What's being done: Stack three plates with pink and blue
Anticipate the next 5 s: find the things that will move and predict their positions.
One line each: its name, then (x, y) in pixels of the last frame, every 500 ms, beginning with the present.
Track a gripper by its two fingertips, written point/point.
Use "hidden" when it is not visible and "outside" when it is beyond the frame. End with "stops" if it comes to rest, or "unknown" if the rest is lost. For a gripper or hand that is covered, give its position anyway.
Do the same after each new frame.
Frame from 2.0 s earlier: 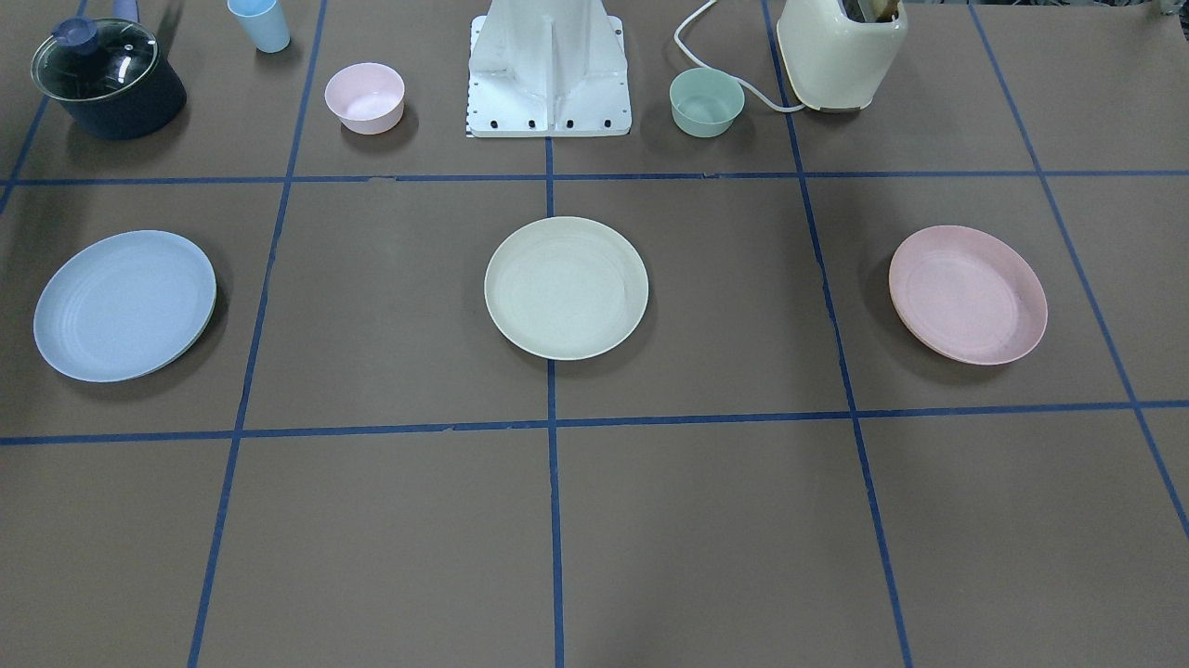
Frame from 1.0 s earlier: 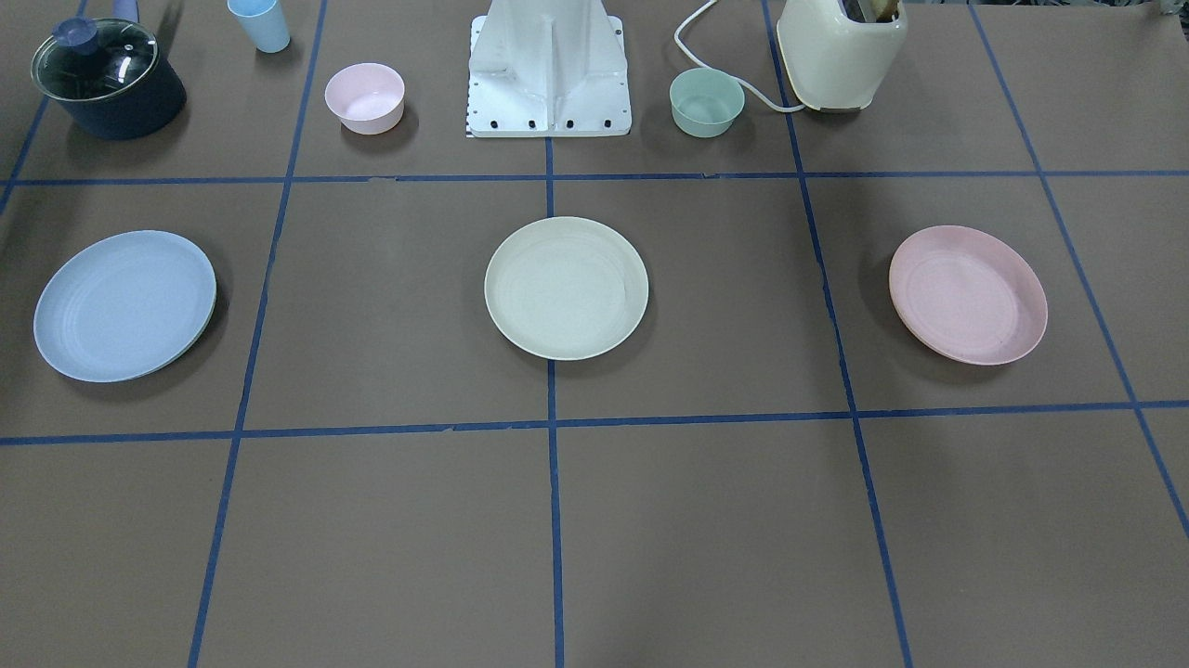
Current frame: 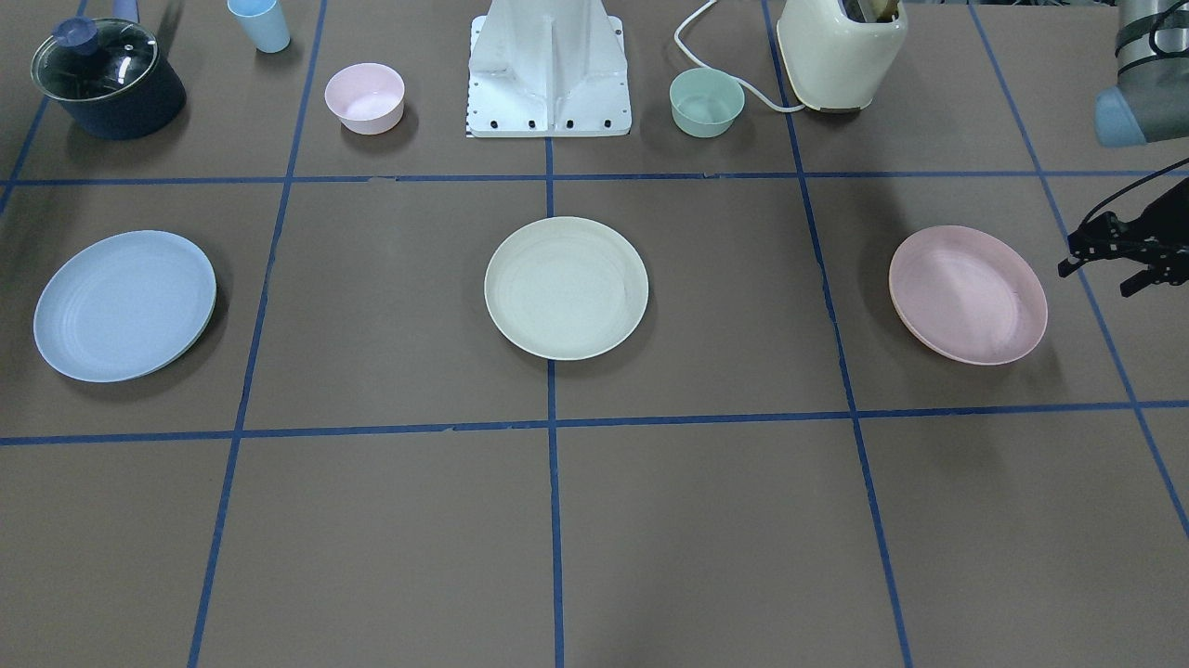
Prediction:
pink plate: (968, 293) (968, 293) (960, 290) (913, 276) (748, 243) (603, 216) (582, 224) (562, 231) (559, 276) stops
robot's left gripper: (1119, 291)/(1061, 272) (1078, 302)/(1024, 283) (1028, 305)/(995, 295) (999, 292)/(994, 290) (886, 271)/(883, 270) (665, 217)/(662, 216) (630, 211)/(626, 210) (633, 231)/(630, 230) (638, 249)/(611, 241) (652, 254)/(600, 240) (655, 250)/(603, 238)
robot's right gripper: outside outside outside outside outside outside outside outside outside outside (79, 316)/(20, 328)

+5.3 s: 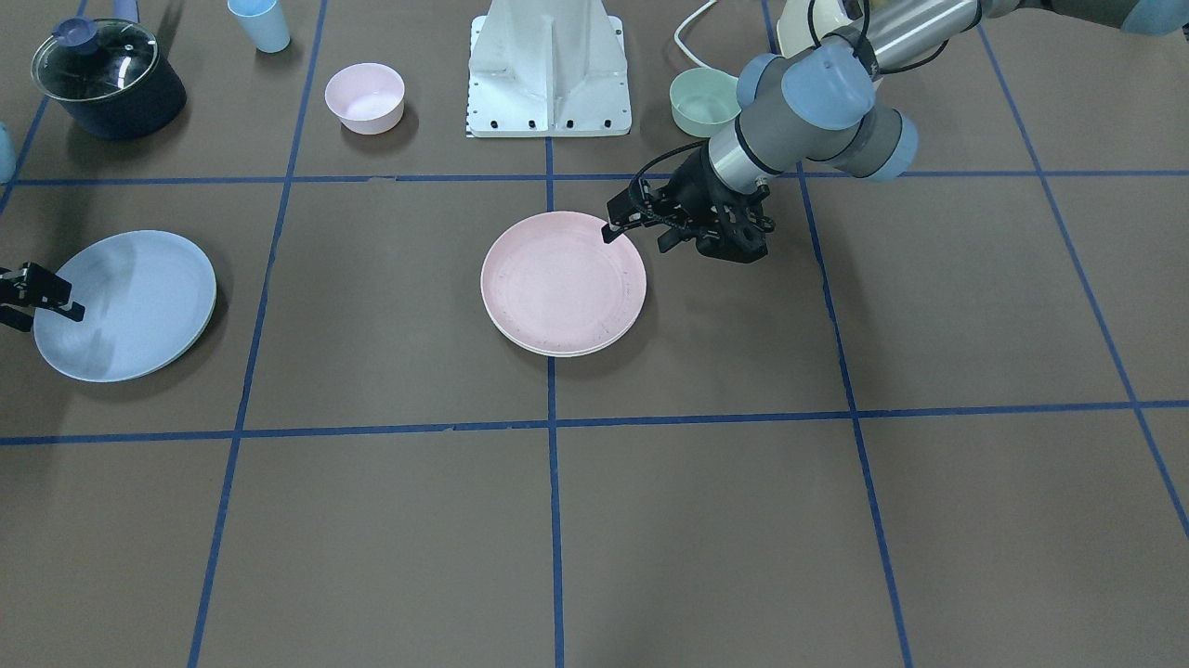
blue plate: (124, 304) (133, 305) (172, 307) (287, 308) (381, 299) (472, 289) (563, 278) stops
robot's left gripper: (655, 248)/(603, 239) (657, 248)/(606, 240) (656, 243)/(605, 234) (667, 243)/(615, 232) (706, 258)/(654, 248) (718, 263)/(667, 253) (718, 262)/(667, 253) (765, 280)/(714, 268) (956, 313)/(898, 289) outside/(1148, 310) outside
robot's right gripper: (79, 317)/(25, 329) (58, 320)/(44, 323) (64, 312)/(61, 313) (178, 310)/(176, 311) (423, 285)/(420, 285) (495, 258)/(492, 258) (495, 255)/(470, 257) (372, 281)/(321, 280) (120, 316)/(54, 321) outside outside

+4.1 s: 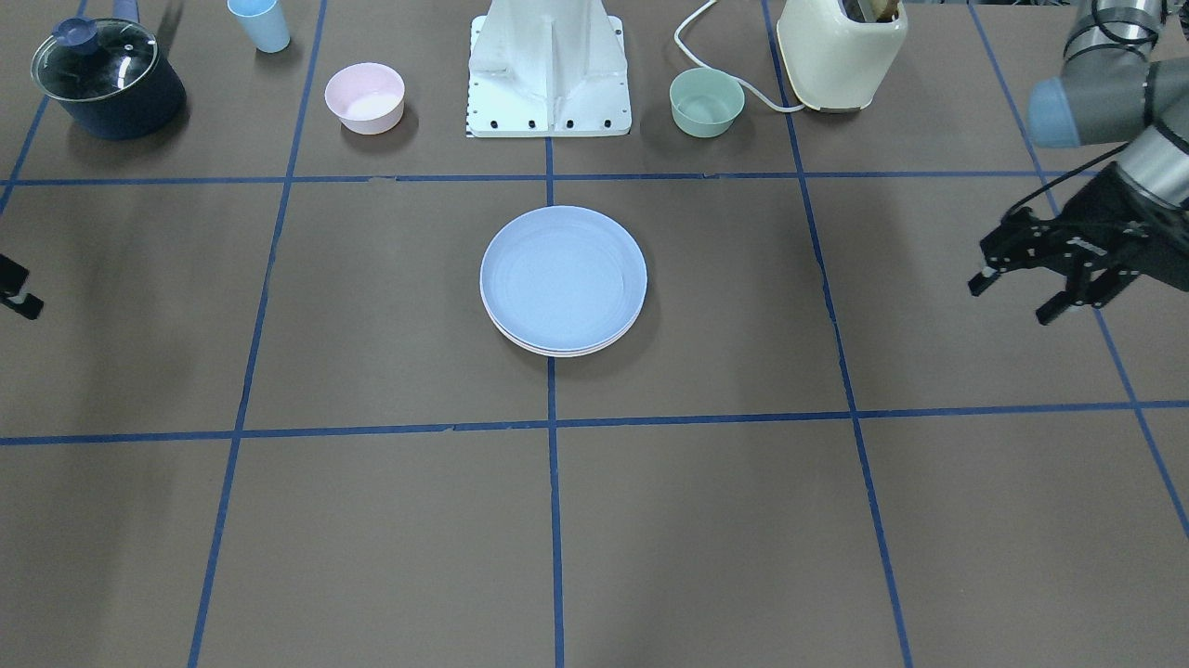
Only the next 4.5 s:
robot's left gripper: (1032, 320)/(970, 294) outside outside outside outside outside outside stops
robot's right gripper: (43, 317)/outside outside outside outside outside outside outside stops

